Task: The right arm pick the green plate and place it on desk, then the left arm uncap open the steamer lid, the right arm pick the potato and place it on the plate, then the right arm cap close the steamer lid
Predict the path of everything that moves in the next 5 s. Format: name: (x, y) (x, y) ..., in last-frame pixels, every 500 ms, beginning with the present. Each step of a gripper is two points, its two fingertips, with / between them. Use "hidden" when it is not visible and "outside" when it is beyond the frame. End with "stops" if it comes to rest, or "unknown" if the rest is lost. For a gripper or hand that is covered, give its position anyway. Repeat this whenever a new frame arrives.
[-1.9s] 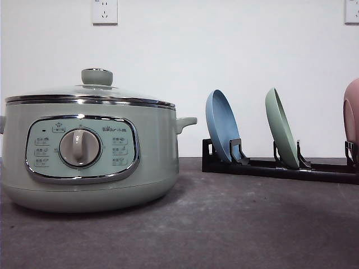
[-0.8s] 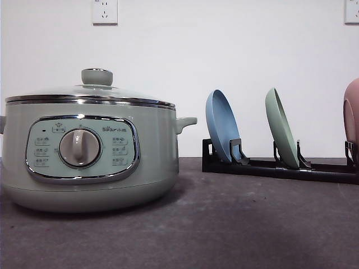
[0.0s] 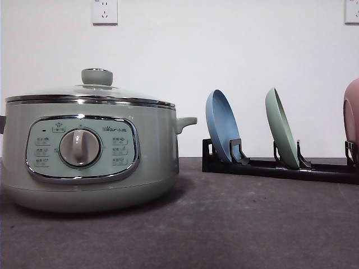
green plate: (282, 128) (282, 128) (282, 128) (282, 128) (282, 128) (282, 128) (282, 128) (279, 118) (273, 85) (281, 43) (292, 81)
right gripper: outside outside outside (282, 12)/(312, 29) (261, 50)/(289, 63) (258, 89)/(280, 98) (265, 93)/(276, 96) (261, 84)/(268, 85) (254, 50)/(258, 49) (253, 9)/(258, 7) (256, 60)/(262, 55)

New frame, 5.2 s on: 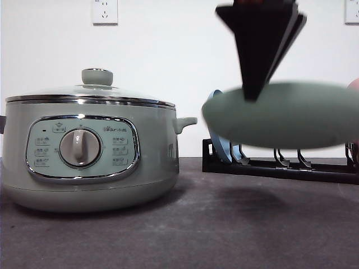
green plate: (287, 115) (282, 197) (283, 221) stops
left gripper: outside outside outside outside outside outside outside outside outside (66, 50)/(108, 36) (79, 78)/(119, 71)
right gripper: (250, 100)/(257, 94) (240, 196)/(247, 188) (239, 243)/(246, 231) (203, 194)/(227, 179) (188, 67)/(223, 67) (199, 0)/(236, 11) outside outside outside outside outside

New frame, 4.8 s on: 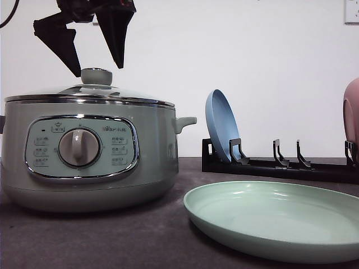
glass steamer lid with knob: (91, 93) (91, 93) (91, 93) (90, 82) (50, 53) (13, 46) (1, 47) stops
left gripper: (78, 76)/(121, 68) (80, 81)/(117, 77) (82, 84)/(113, 83) (81, 70)/(109, 69) (37, 36)/(67, 37) (5, 28)/(24, 30) (0, 29)/(10, 30) (0, 29)/(10, 30) (0, 28)/(13, 30) stops
right gripper: outside outside outside (225, 0)/(258, 2) outside (202, 0)/(232, 4) (125, 0)/(152, 19) (72, 85)/(120, 102) (72, 106)/(129, 121) (61, 108)/(123, 131) (65, 116)/(125, 133)

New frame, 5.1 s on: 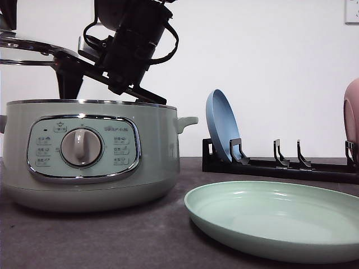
glass steamer lid with knob: (3, 47) (3, 47) (3, 46) (6, 46) (18, 44) (35, 42) (49, 39) (74, 35) (93, 70) (94, 88) (97, 89)
orange-brown potato: hidden hidden hidden (177, 0) hidden (282, 112) (286, 188) (285, 202) stops
left gripper: (0, 28)/(13, 30) (0, 28)/(13, 30) (0, 28)/(14, 30) (0, 28)/(17, 29) (6, 26)/(32, 27) (21, 23)/(54, 24) (36, 20)/(69, 21) (57, 15)/(90, 15) (80, 51)/(112, 52) (87, 77)/(115, 76) (90, 77)/(118, 77)
right gripper: (67, 119)/(127, 133) (73, 122)/(121, 134) (77, 137)/(102, 143) outside outside (256, 116)/(296, 106) (254, 189)/(297, 180) (238, 85)/(283, 93) (264, 0)/(305, 0) outside outside

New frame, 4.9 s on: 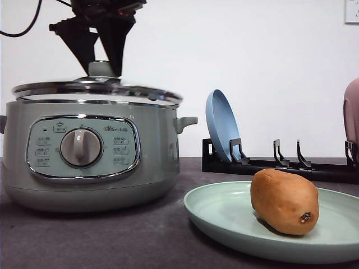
glass steamer lid with knob: (98, 88) (95, 91) (93, 93) stops
left gripper: (90, 76)/(118, 76) (88, 81)/(116, 81) (83, 80)/(118, 77) (69, 26)/(114, 17) outside outside outside outside outside outside outside

